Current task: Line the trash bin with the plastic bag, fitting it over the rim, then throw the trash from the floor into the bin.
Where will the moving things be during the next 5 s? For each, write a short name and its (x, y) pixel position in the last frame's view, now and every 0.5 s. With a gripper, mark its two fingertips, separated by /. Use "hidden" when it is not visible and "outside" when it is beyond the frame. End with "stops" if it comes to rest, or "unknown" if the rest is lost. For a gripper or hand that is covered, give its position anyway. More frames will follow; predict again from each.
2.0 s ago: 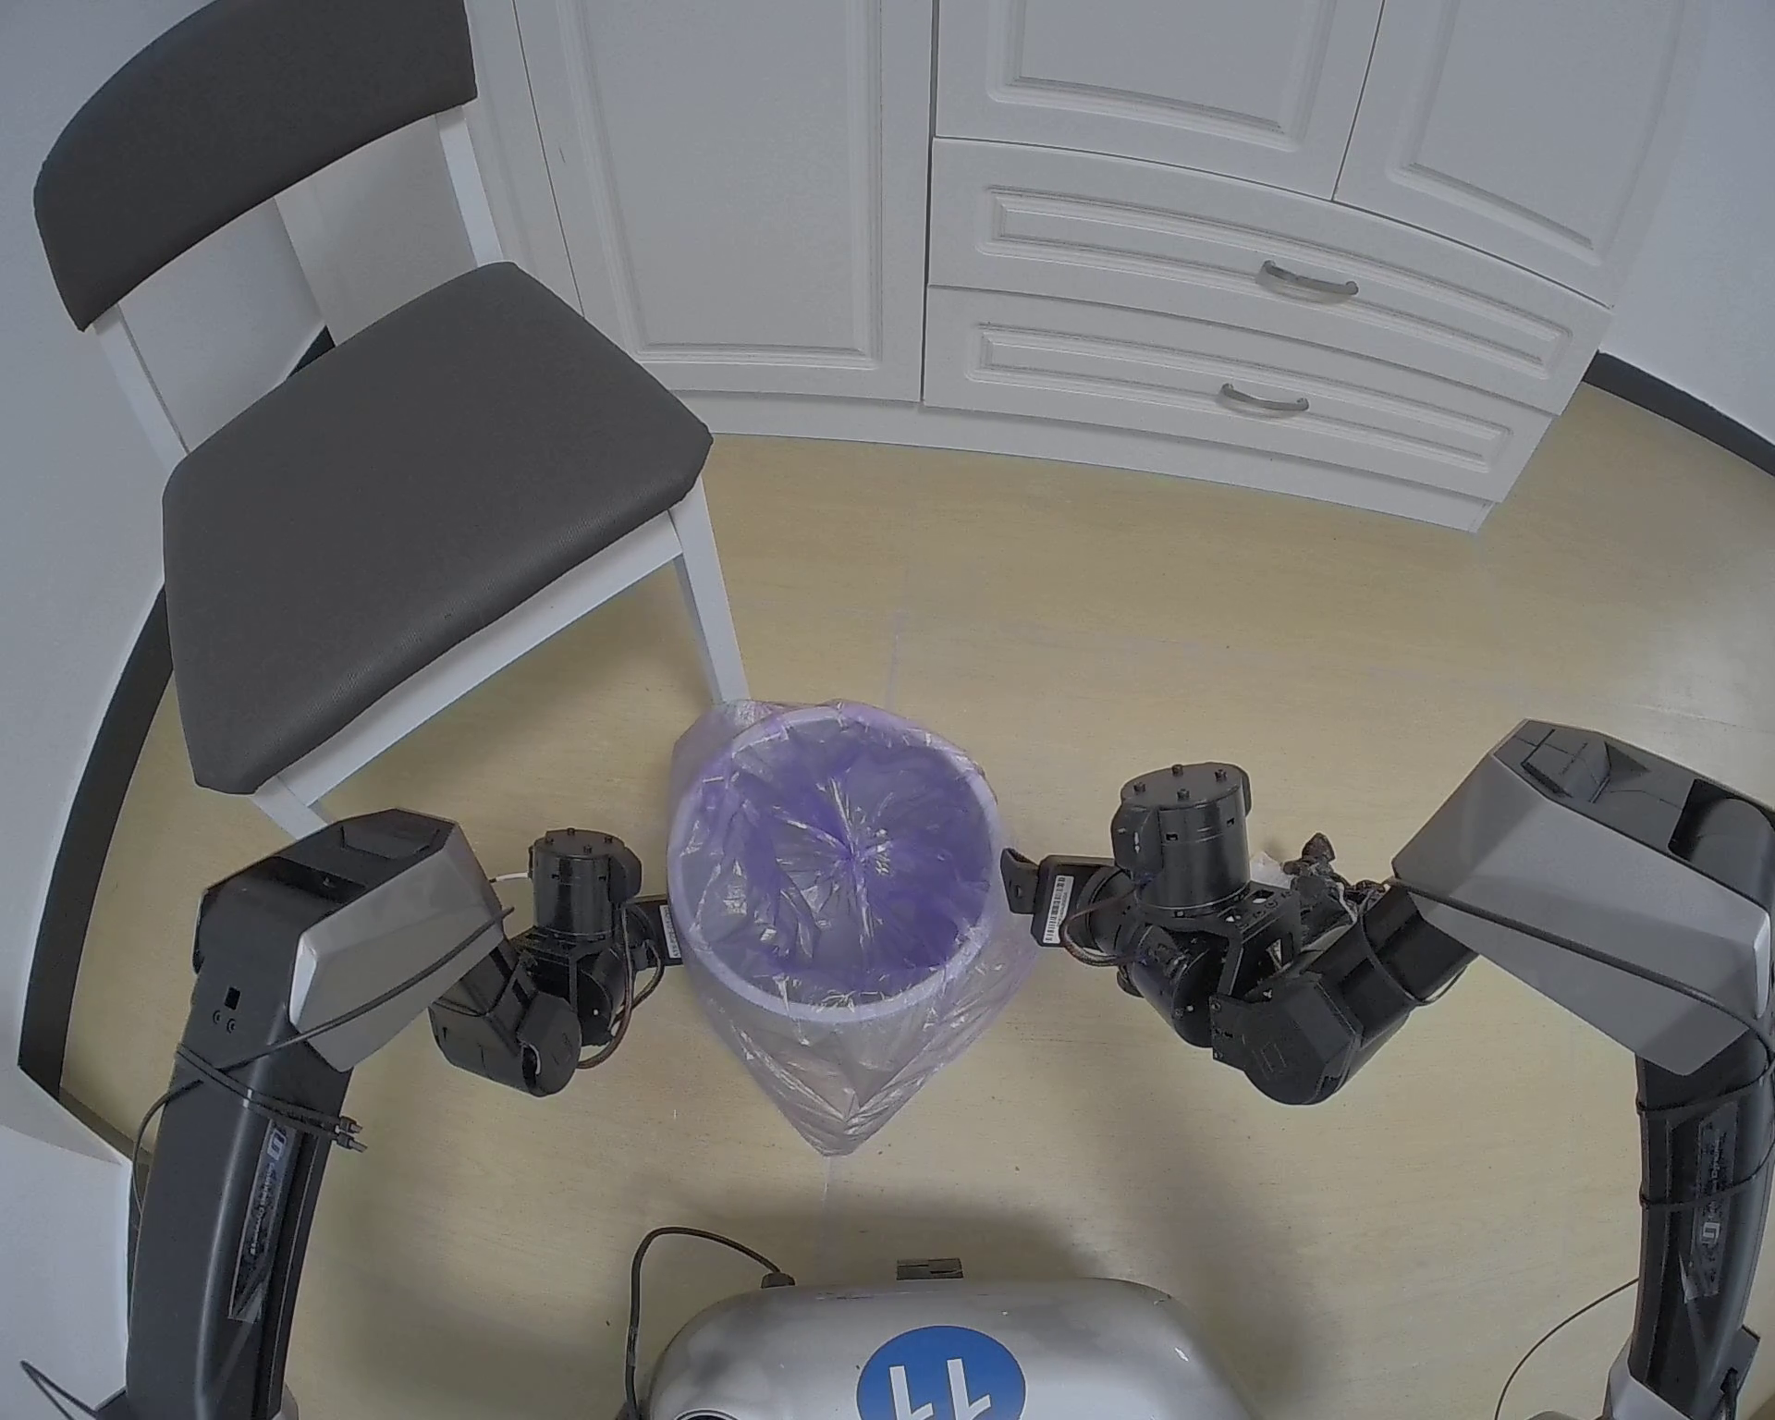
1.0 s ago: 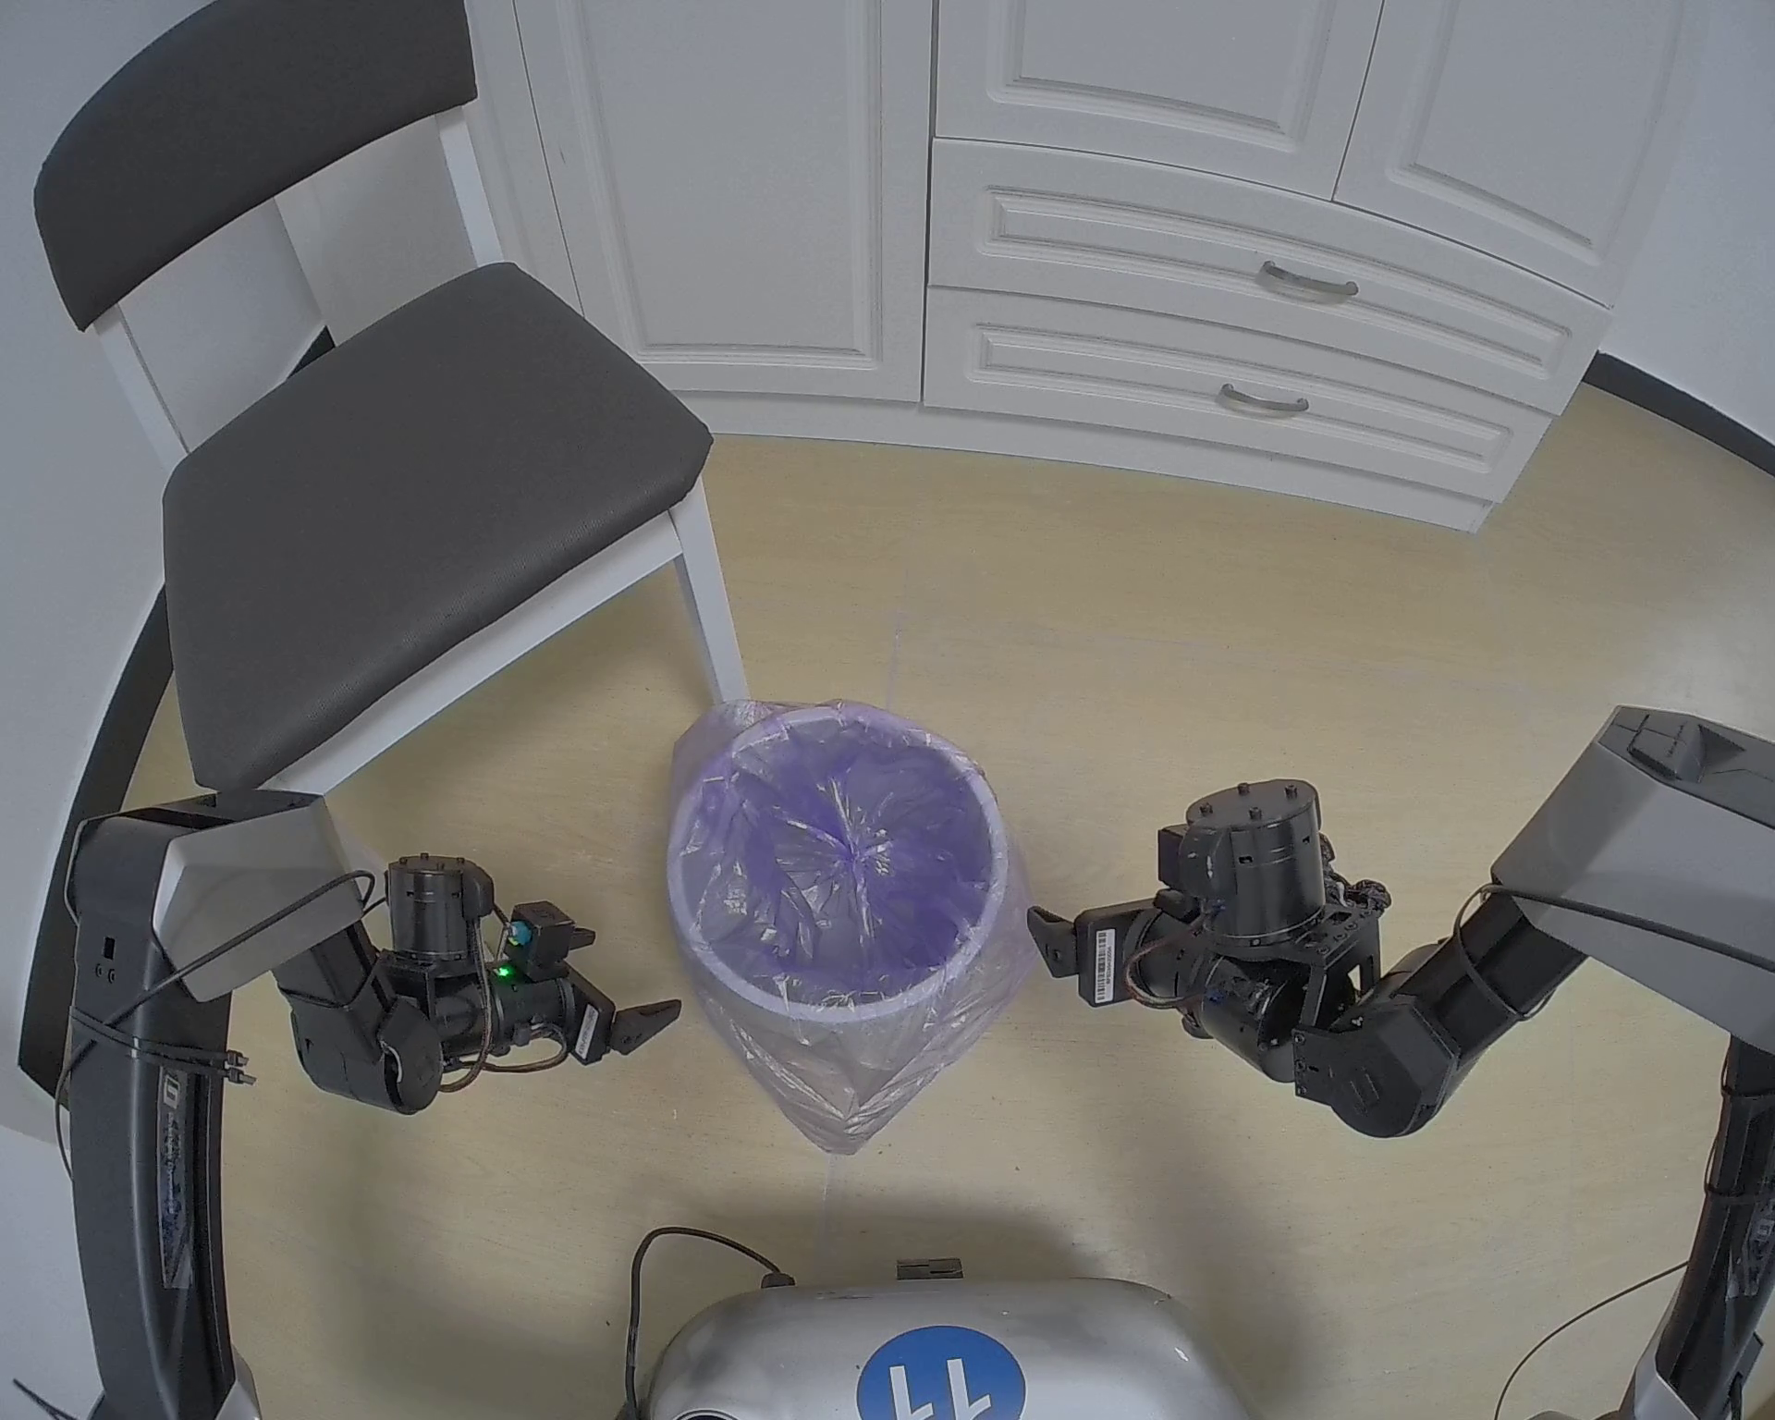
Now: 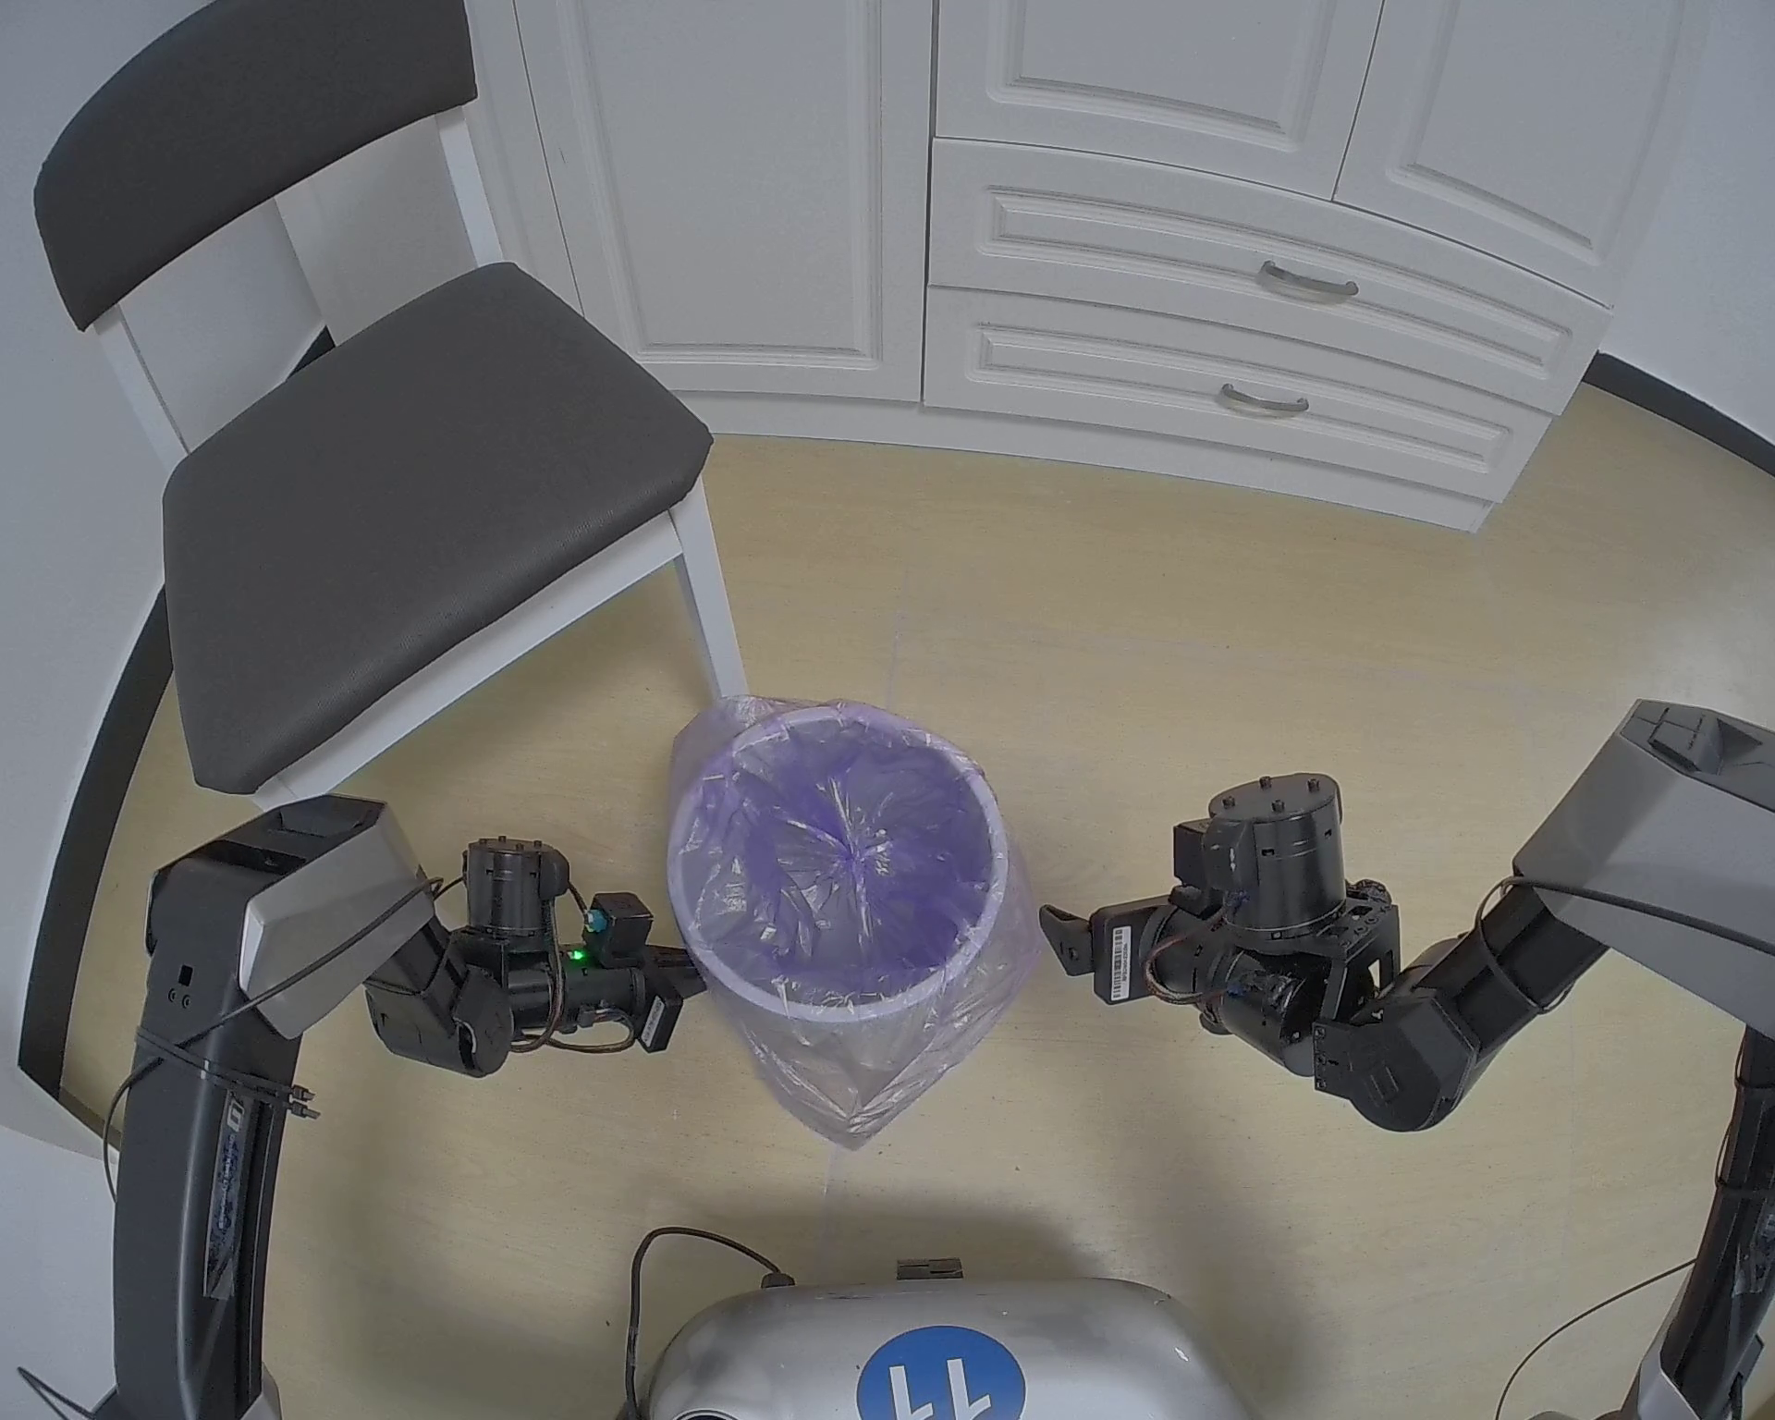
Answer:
robot's left gripper: (712, 960)/(722, 971) (680, 954)/(694, 972) (708, 925)/(765, 1017) (739, 948)/(764, 989) (720, 957)/(723, 962) (644, 934)/(701, 1020) (680, 919)/(736, 1007) (720, 956)/(723, 961) (709, 902)/(712, 906) (715, 929)/(718, 933) (696, 971)/(699, 976)

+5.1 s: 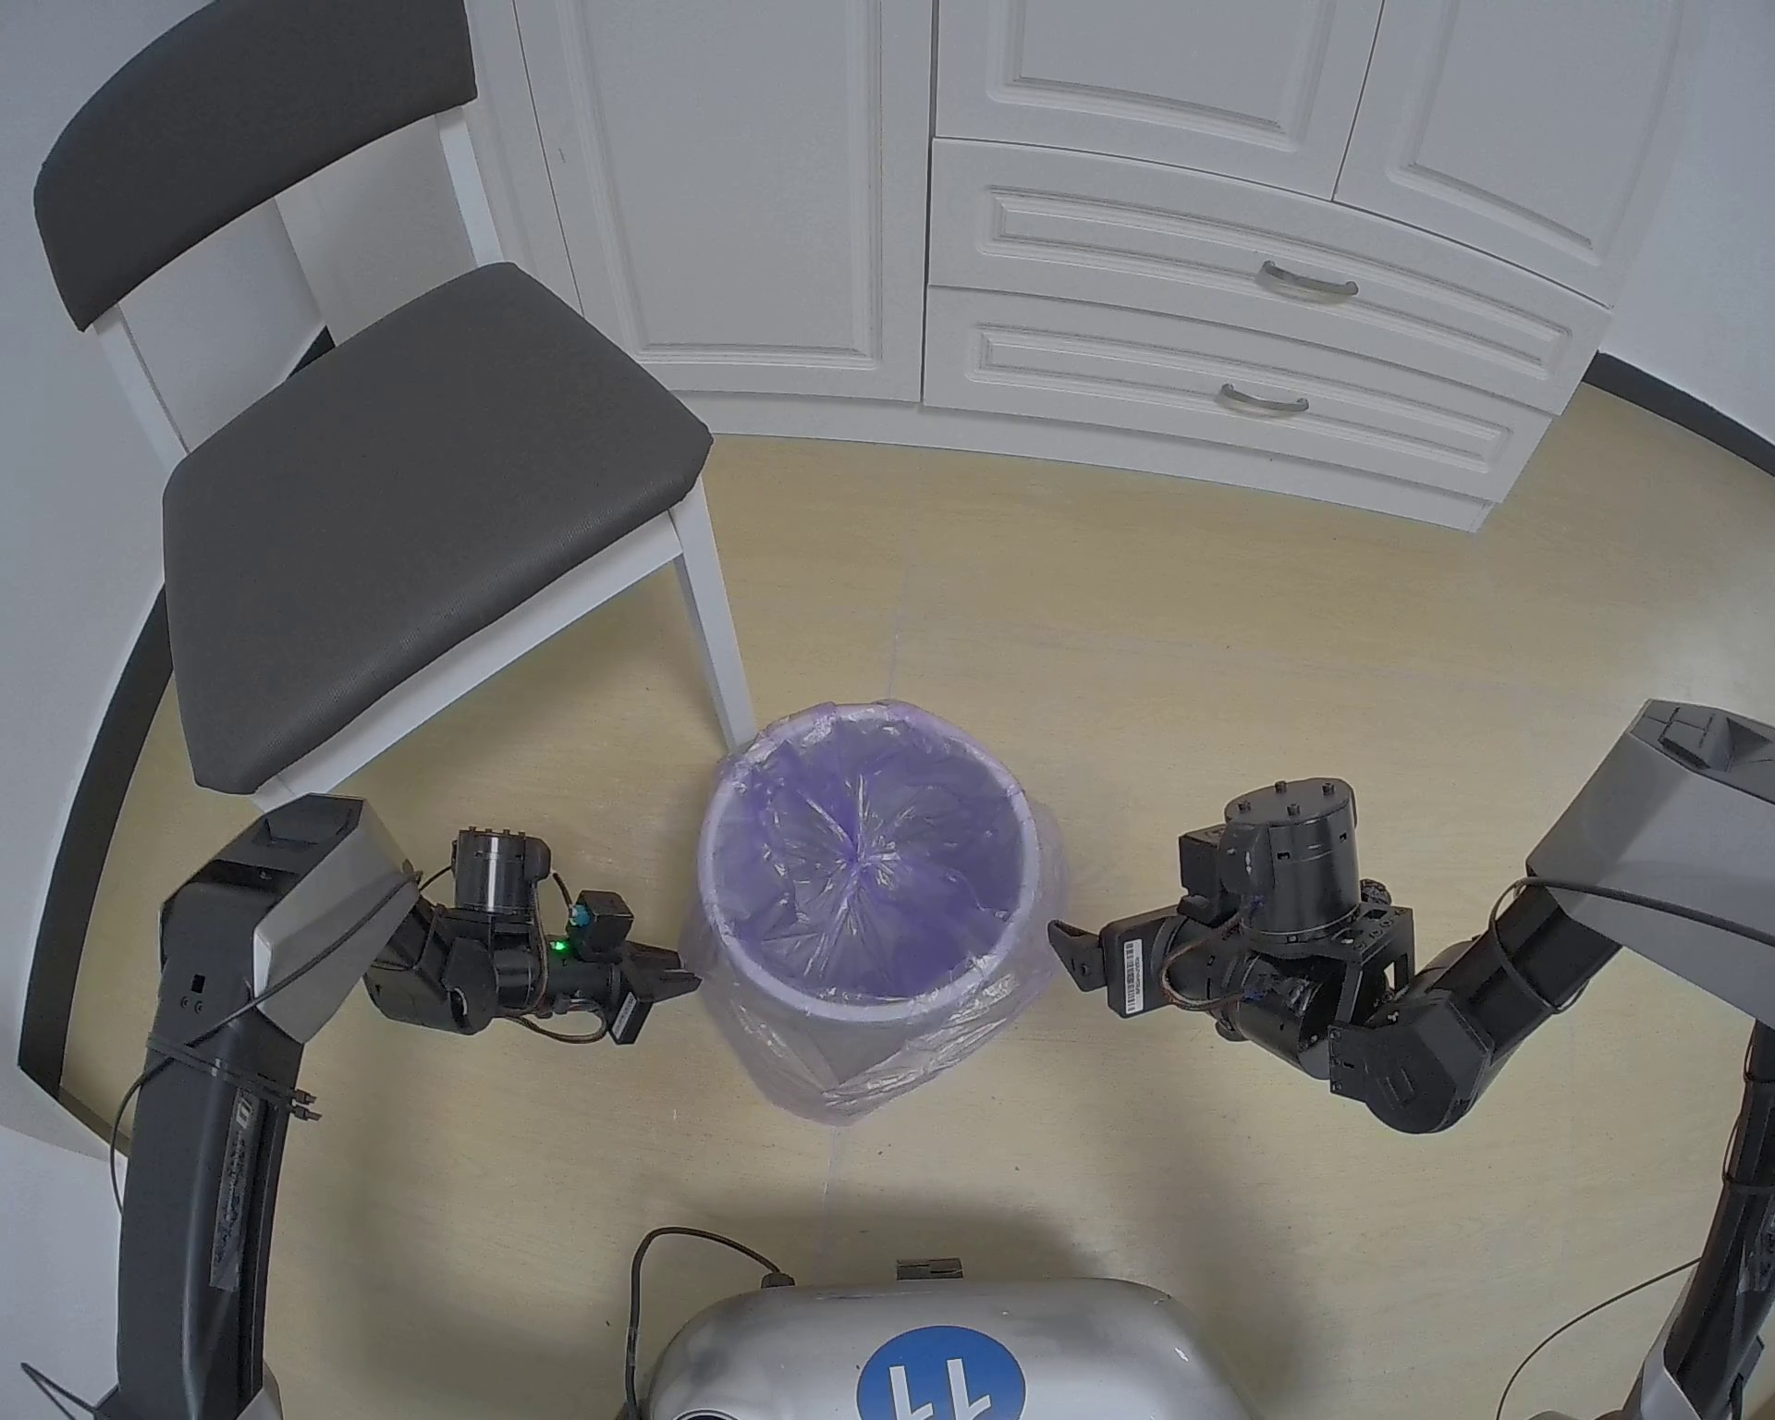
robot's left gripper: (686, 962)/(697, 978) (611, 941)/(675, 1023) (521, 942)/(607, 1038) (488, 994)/(594, 1079) (467, 1002)/(587, 1083) (413, 943)/(549, 1032) (361, 858)/(515, 935) (320, 867)/(481, 927) (316, 939)/(472, 984) (259, 864)/(409, 876) (249, 858)/(401, 880)
robot's right gripper: (1061, 929)/(1192, 894) (1081, 928)/(1213, 881) (1160, 922)/(1293, 858) (1289, 915)/(1421, 874) (1394, 852)/(1522, 822) (1480, 831)/(1607, 783) (1572, 834)/(1695, 765) (1634, 817)/(1733, 806) (1578, 734)/(1687, 742) (1420, 825)/(1531, 829) (1351, 848)/(1450, 858)

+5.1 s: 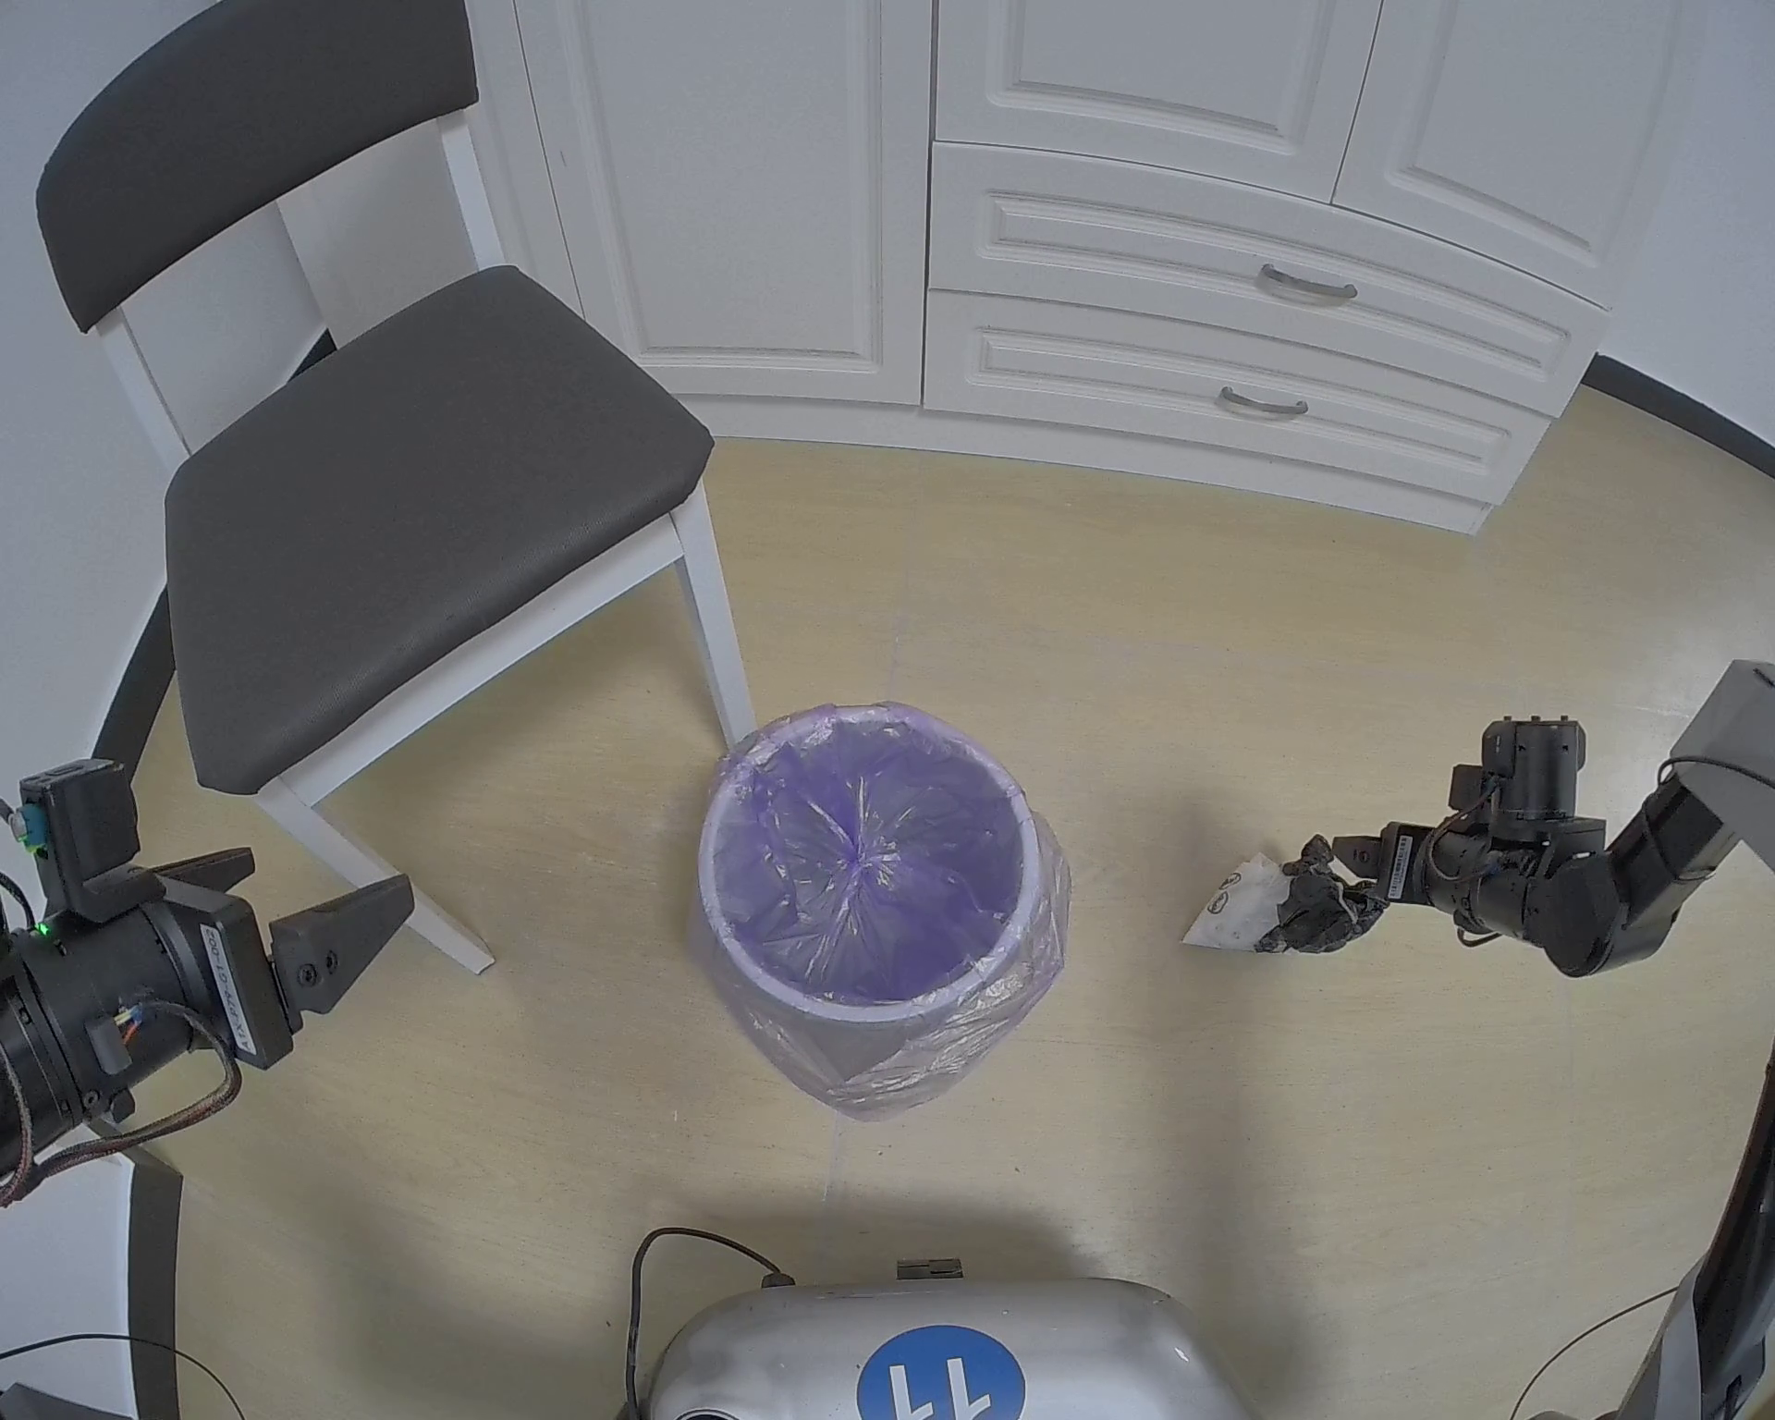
crumpled black and white plastic trash: (1287, 901) (1287, 901) (1287, 901) (1287, 903) (1287, 907) (1287, 914) (1300, 886) (1326, 828) (1278, 855) (1236, 875) (1119, 840)
robot's left gripper: (250, 861)/(402, 886) (249, 871)/(401, 900) (250, 872)/(402, 901) (251, 875)/(403, 904) (252, 881)/(405, 912) (253, 883)/(405, 915) (251, 880)/(402, 911) (244, 873)/(396, 907) (232, 832)/(385, 867) (174, 798)/(321, 835) (188, 802)/(335, 843)
robot's right gripper: (1342, 847)/(1439, 858) (1317, 871)/(1410, 883) (1301, 854)/(1390, 873) (1298, 858)/(1385, 880) (1297, 883)/(1381, 905) (1305, 901)/(1366, 919) (1349, 891)/(1355, 893) (1394, 824)/(1402, 825) (1368, 814)/(1378, 812) (1311, 794)/(1321, 783) (1175, 811)/(1179, 796)

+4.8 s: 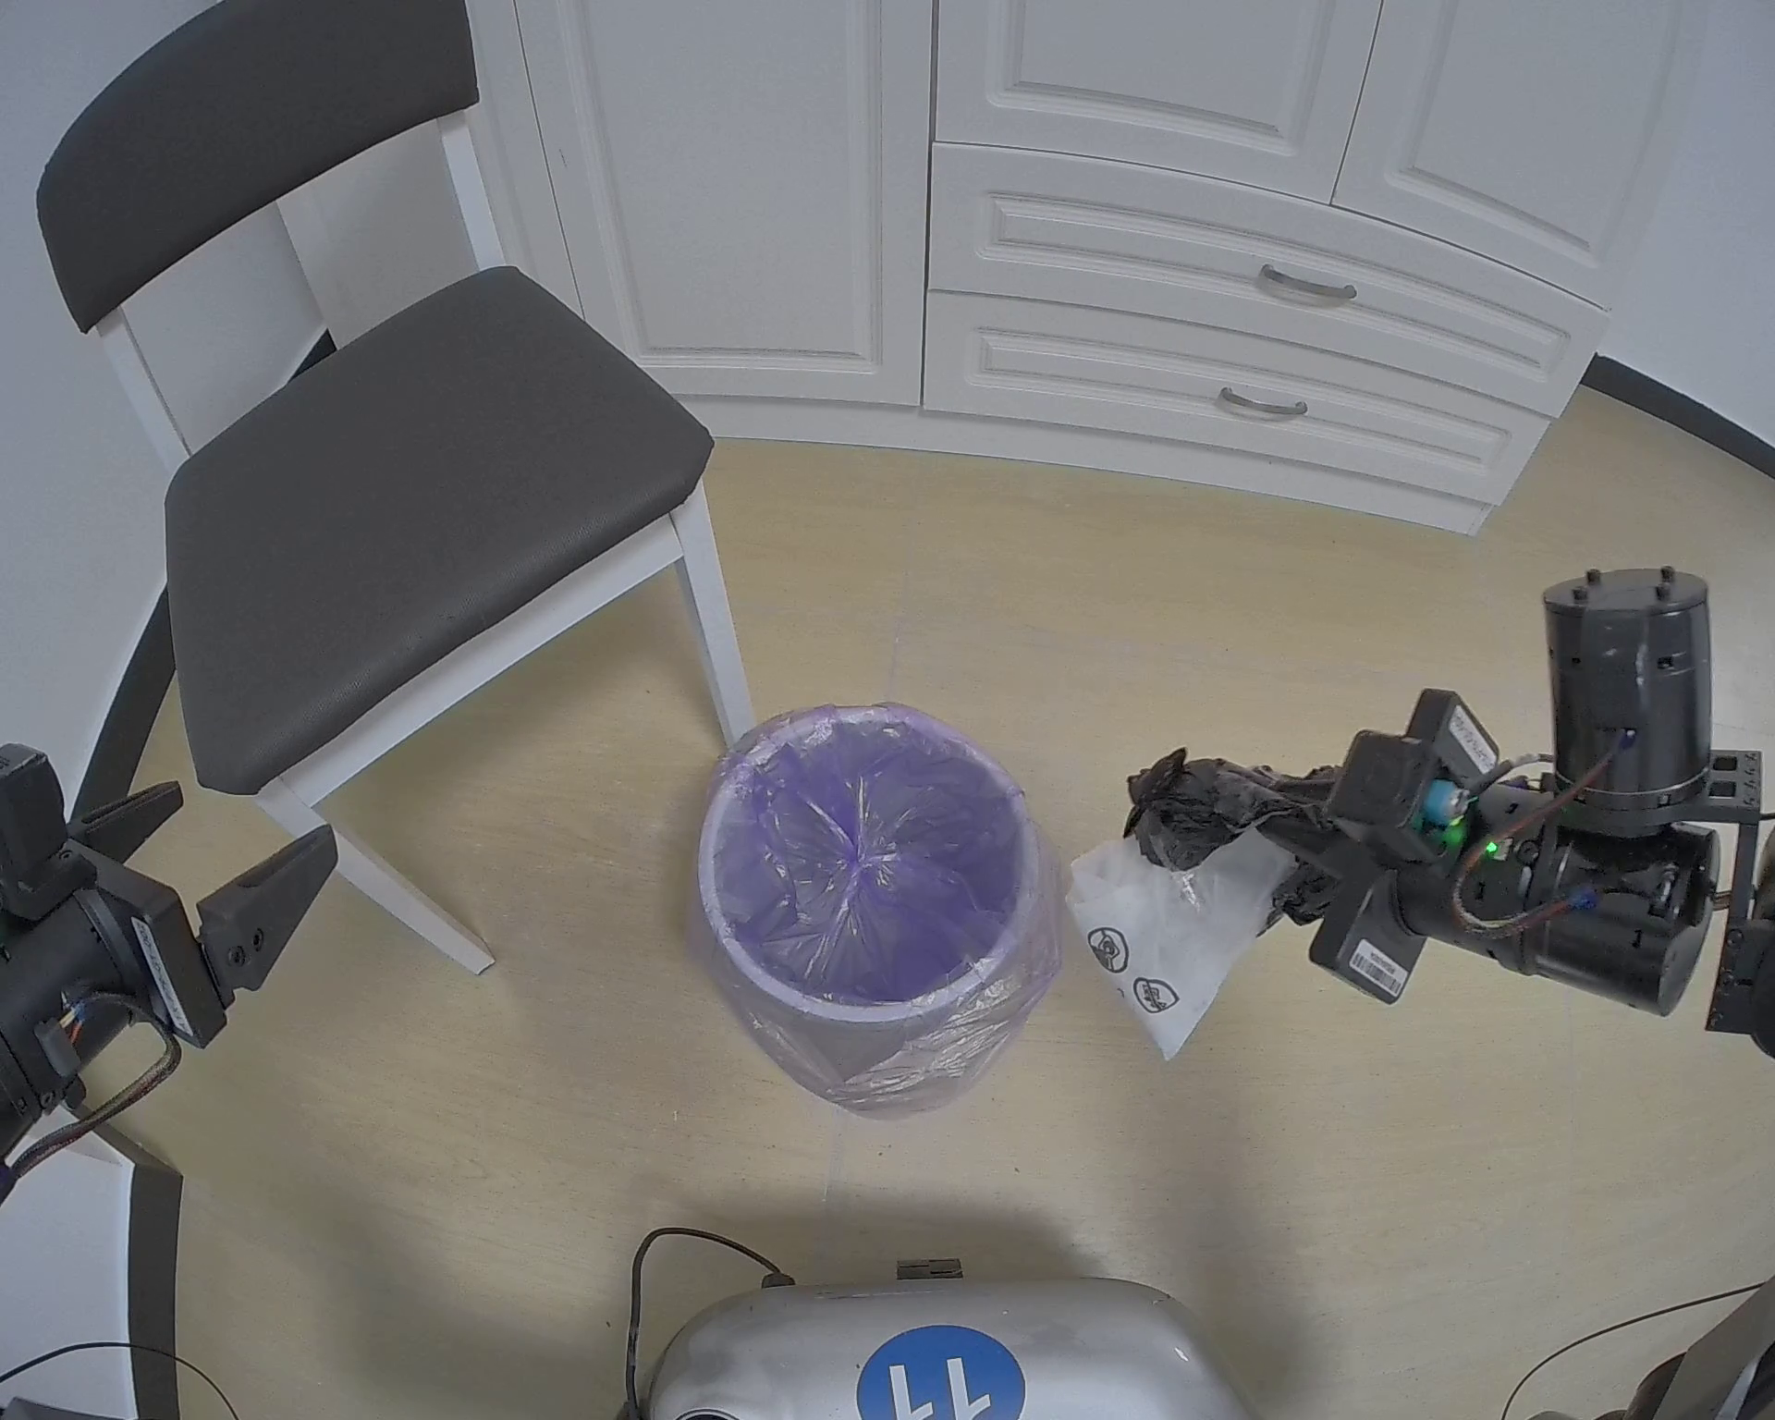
crumpled black and white plastic trash: (1215, 882) (976, 777) (860, 793) (866, 846) (900, 871) (887, 877) (874, 844) (919, 847) (910, 886) (897, 892) (884, 899)
robot's right gripper: (1267, 818)/(1273, 804) (1007, 731)/(1010, 717) (874, 755)/(876, 743) (881, 823)/(883, 812) (915, 837)/(918, 827) (896, 863)/(898, 853) (876, 811)/(878, 801) (935, 815)/(937, 806) (919, 858)/(921, 849) (888, 830)/(890, 820) (877, 891)/(904, 762)

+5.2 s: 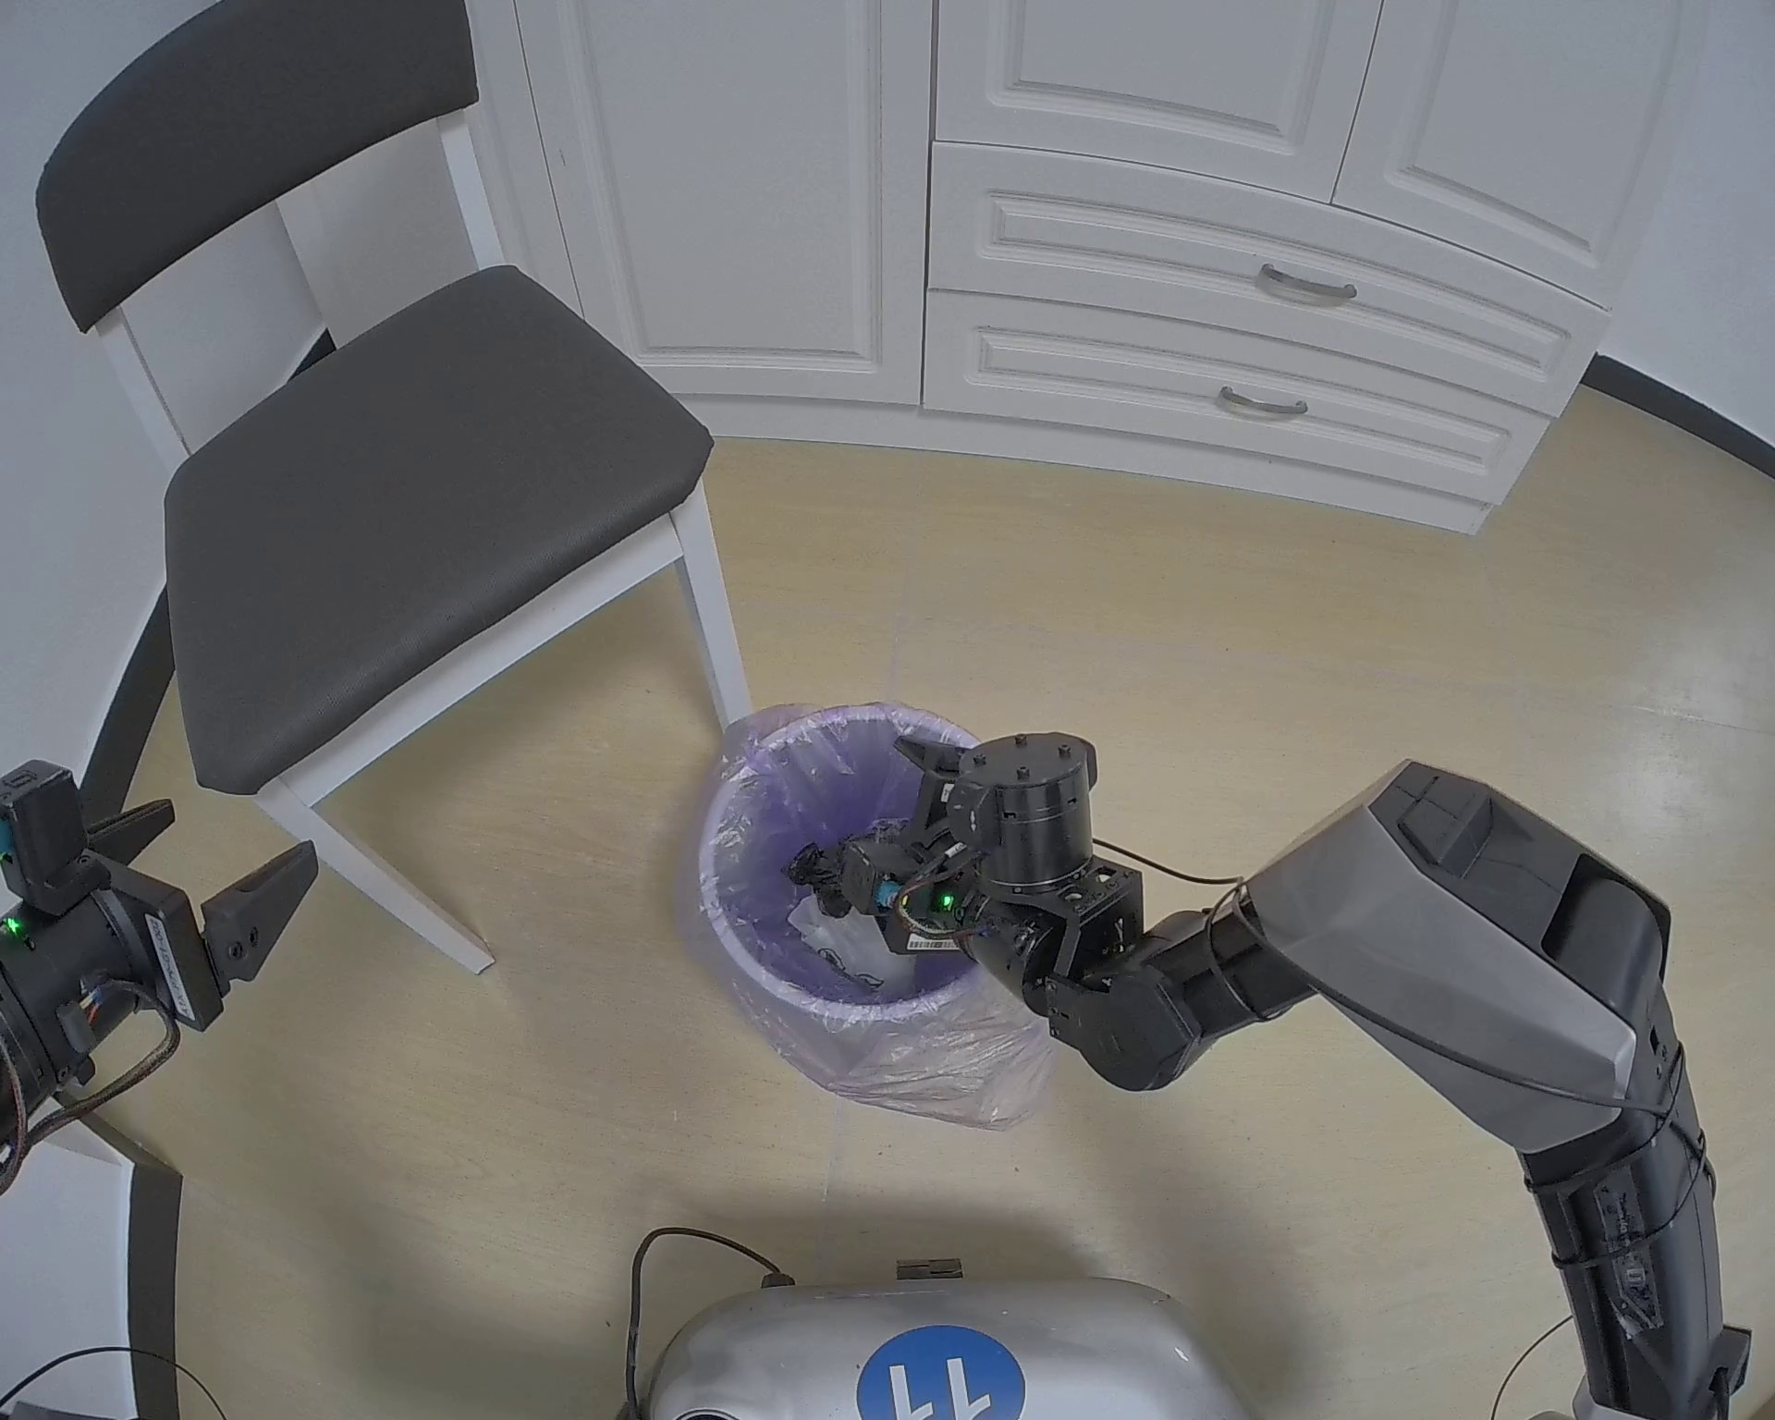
crumpled black and white plastic trash: (879, 901) (905, 890) stops
robot's left gripper: (168, 812)/(304, 849) (169, 816)/(305, 854) (177, 824)/(313, 864) (252, 885)/(393, 939) (317, 931)/(460, 998) (312, 924)/(455, 987) (310, 924)/(453, 986) stops
robot's right gripper: (873, 884)/(902, 749) (899, 942)/(922, 800) (841, 850)/(938, 735) (890, 826)/(1043, 768) (999, 804)/(1145, 762) (933, 821)/(1076, 805) (873, 847)/(1014, 838) (849, 847)/(983, 840) (785, 890)/(921, 877) (707, 922)/(846, 902) (692, 867)/(843, 853)

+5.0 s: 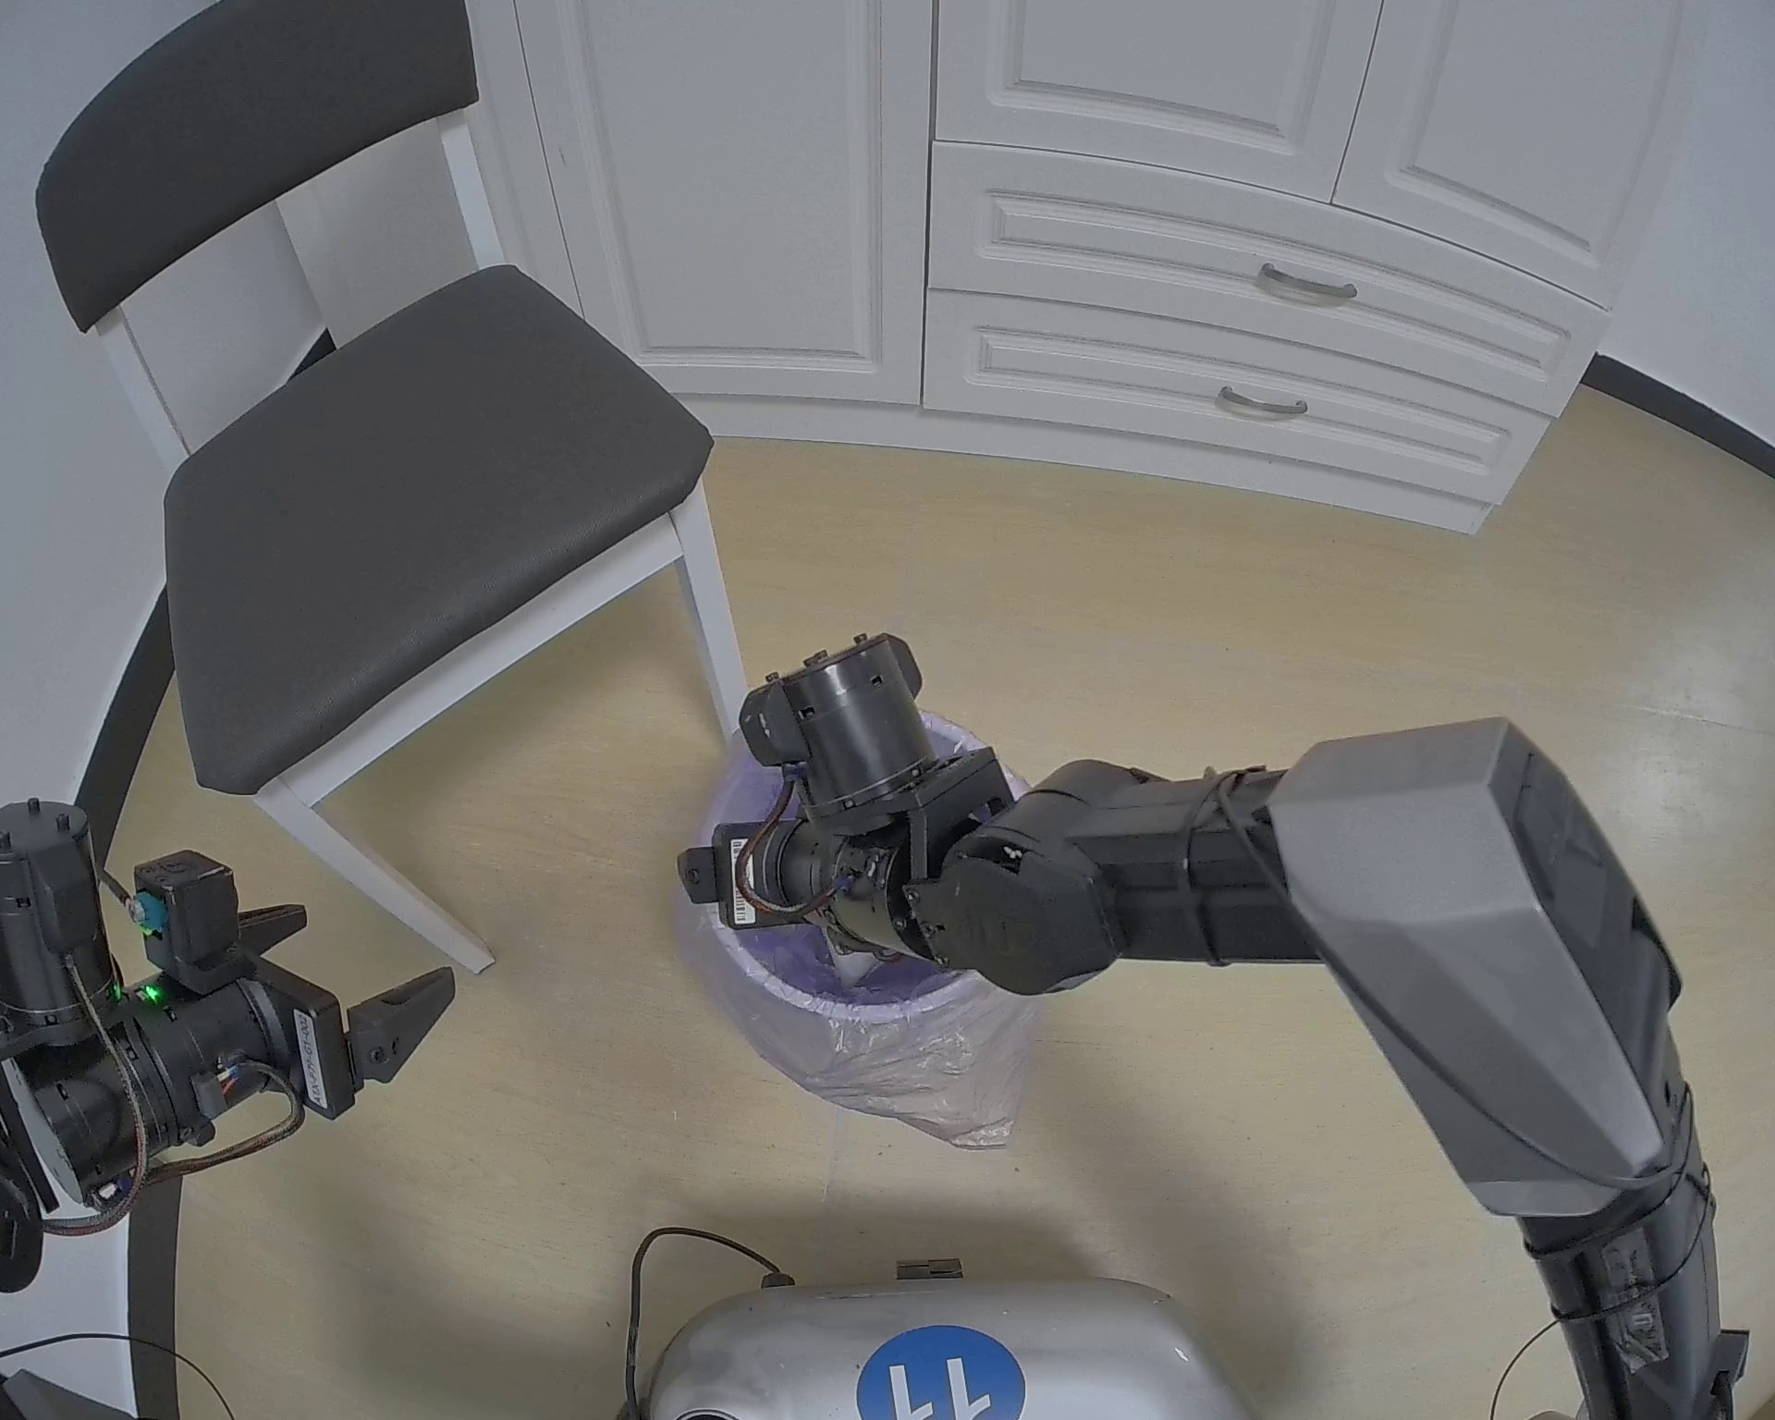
robot's left gripper: (302, 917)/(444, 975) (308, 919)/(451, 980) (261, 835)/(406, 886) (156, 799)/(293, 827) (106, 808)/(235, 833) (32, 837)/(147, 870) outside/(40, 1016) outside/(60, 1148) outside/(79, 1172) (50, 1171)/(167, 1223) (71, 1189)/(194, 1246)
robot's right gripper: (692, 867)/(843, 853) (866, 874)/(1027, 852) (1163, 862)/(1315, 819) (1393, 829)/(1540, 801) (1670, 776)/outside outside outside outside outside outside (1694, 1166)/outside

